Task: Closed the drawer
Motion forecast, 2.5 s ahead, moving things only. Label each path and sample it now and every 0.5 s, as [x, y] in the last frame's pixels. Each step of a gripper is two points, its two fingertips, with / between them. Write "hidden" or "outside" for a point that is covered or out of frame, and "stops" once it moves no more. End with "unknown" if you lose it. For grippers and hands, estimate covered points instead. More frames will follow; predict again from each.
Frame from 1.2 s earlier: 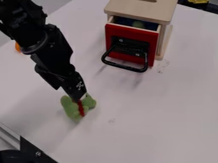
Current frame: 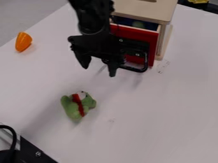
red drawer with black handle: [131, 44] [131, 44] [131, 44] [134, 37] [135, 32] [135, 32]
black robot gripper: [85, 68]/[112, 76] [105, 60]/[133, 63] [114, 49]/[141, 53] [118, 42]/[144, 47] [120, 37]/[146, 43] [118, 34]/[145, 37]

